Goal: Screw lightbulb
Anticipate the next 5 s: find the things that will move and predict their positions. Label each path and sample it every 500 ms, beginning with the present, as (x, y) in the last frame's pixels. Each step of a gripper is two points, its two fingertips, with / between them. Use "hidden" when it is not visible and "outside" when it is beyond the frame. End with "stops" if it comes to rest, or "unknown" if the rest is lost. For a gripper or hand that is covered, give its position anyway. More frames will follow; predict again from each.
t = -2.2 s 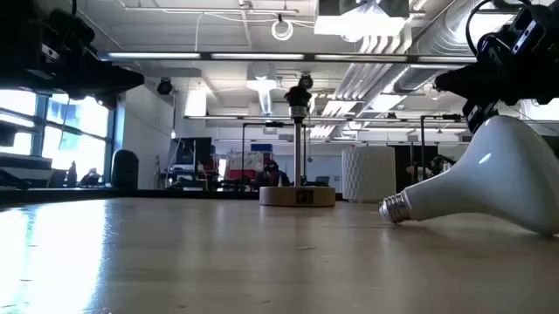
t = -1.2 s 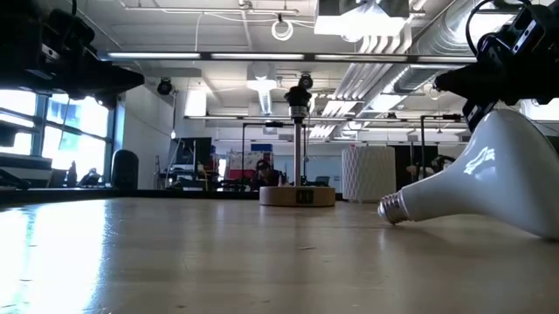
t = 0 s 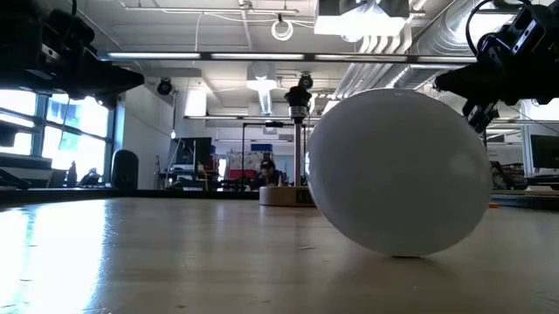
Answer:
white light bulb: (400, 173) (391, 173) (423, 174) (473, 176) (477, 178) (482, 179) (489, 179) (504, 179) (528, 178) (548, 179) hidden
robot's right gripper: (435, 84)/(435, 84) (435, 84)/(435, 84) (425, 81)/(425, 81) (424, 4)/(424, 4) (338, 15)/(337, 20) outside/(362, 24) (492, 119)/(497, 147) (540, 159)/(557, 153) (517, 124)/outside (507, 151)/outside outside

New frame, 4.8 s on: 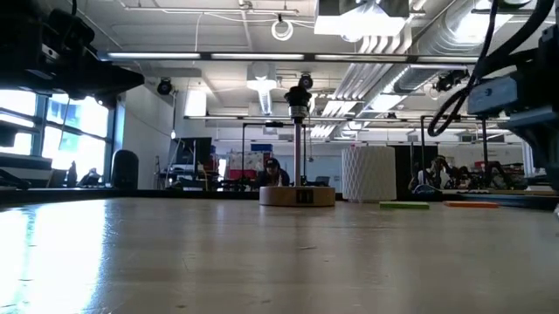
white light bulb: hidden hidden hidden (485, 183) (439, 181) (400, 169) (364, 154) (362, 172) (364, 182) (355, 183) (340, 182)
robot's right gripper: outside outside outside (498, 211)/(551, 210) (428, 208)/(458, 205) (405, 200)/(418, 199) (338, 148)/(348, 153) (365, 212)/(373, 213) (363, 201)/(373, 205) (346, 184)/(359, 194) (331, 179)/(346, 192)

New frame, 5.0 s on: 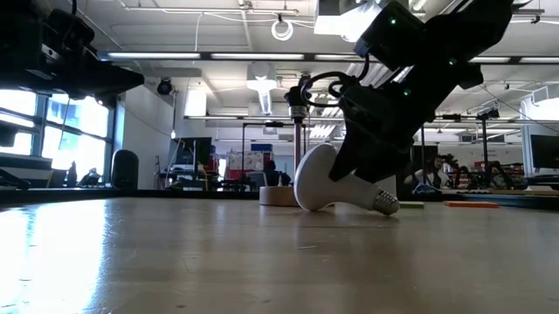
white light bulb: (340, 182) (338, 182) (332, 181) (318, 135) (302, 78) (289, 48) (284, 54) stops
robot's right gripper: (331, 179)/(346, 192) (331, 188)/(344, 198) (333, 190)/(341, 196) (289, 119)/(295, 129) (282, 41)/(289, 49) (281, 57)/(289, 64) (279, 59)/(286, 65) (280, 65)/(287, 70) (280, 68)/(289, 73) (283, 75)/(295, 81) (283, 73)/(295, 79)

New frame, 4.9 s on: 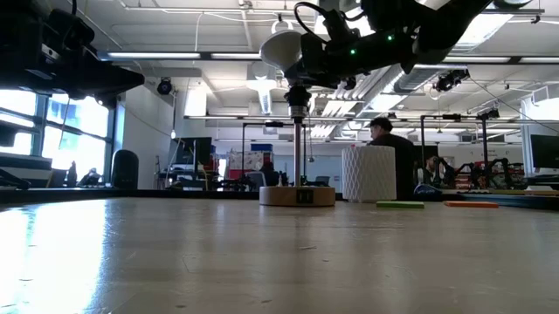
white light bulb: (285, 58) (285, 58) (285, 58) (285, 58) (286, 58) (291, 57) (299, 55) (296, 55) (295, 55) (292, 56) (288, 57)
robot's right gripper: (283, 73)/(295, 79) (284, 69)/(296, 75) (309, 46)/(321, 52) outside/(283, 6) (271, 30)/(282, 37) (281, 35)/(293, 41) (295, 30)/(307, 36) (293, 32)/(304, 39) (291, 31)/(302, 37) stops

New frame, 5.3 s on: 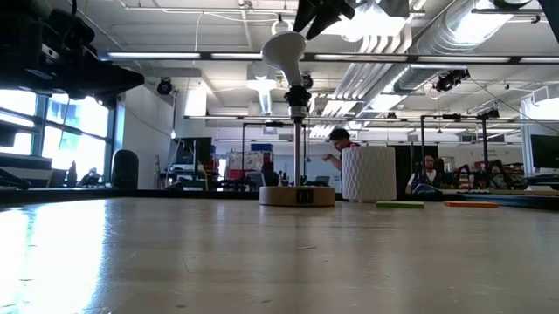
white light bulb: (286, 58) (286, 57) (293, 56) stops
robot's left gripper: (143, 81)/(143, 81) (143, 81)/(143, 81) (143, 81)/(143, 81) (144, 72)/(144, 72) (132, 2)/(132, 2) (176, 75)/(176, 75) (237, 101)/(236, 98) (297, 126)/(300, 122) (300, 110)/(302, 106) (300, 112)/(302, 108) (301, 118)/(306, 112)
robot's right gripper: (294, 32)/(306, 37) (279, 37)/(291, 44) (292, 39)/(303, 44) (291, 39)/(303, 45) (292, 40)/(304, 46) (296, 43)/(308, 49) (293, 41)/(305, 47) (293, 41)/(305, 47) (295, 42)/(306, 48) (292, 41)/(304, 47) (290, 39)/(302, 46)

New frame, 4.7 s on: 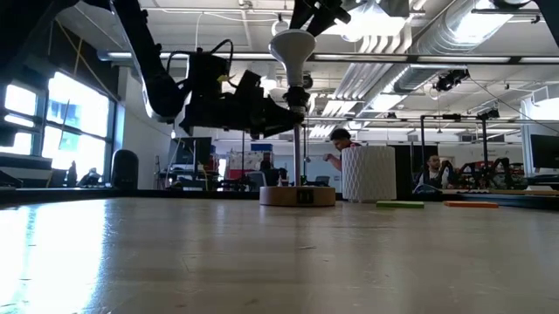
robot's left gripper: (300, 121)/(303, 116) (308, 124)/(313, 118) (309, 123)/(311, 120) (307, 121)/(308, 113) (308, 113)/(310, 108) (310, 115)/(312, 112) (310, 116)/(312, 112) (310, 118)/(312, 114) (310, 119)/(311, 115) (310, 117)/(308, 112) (309, 115)/(305, 109)
robot's right gripper: (291, 40)/(303, 46) (290, 39)/(302, 46) (289, 39)/(301, 45) (289, 39)/(301, 45) (289, 39)/(302, 45) (286, 36)/(297, 43) (298, 5)/(310, 11) (344, 25)/(354, 25) (332, 69)/(338, 78) (321, 69)/(319, 80) (305, 59)/(293, 71)

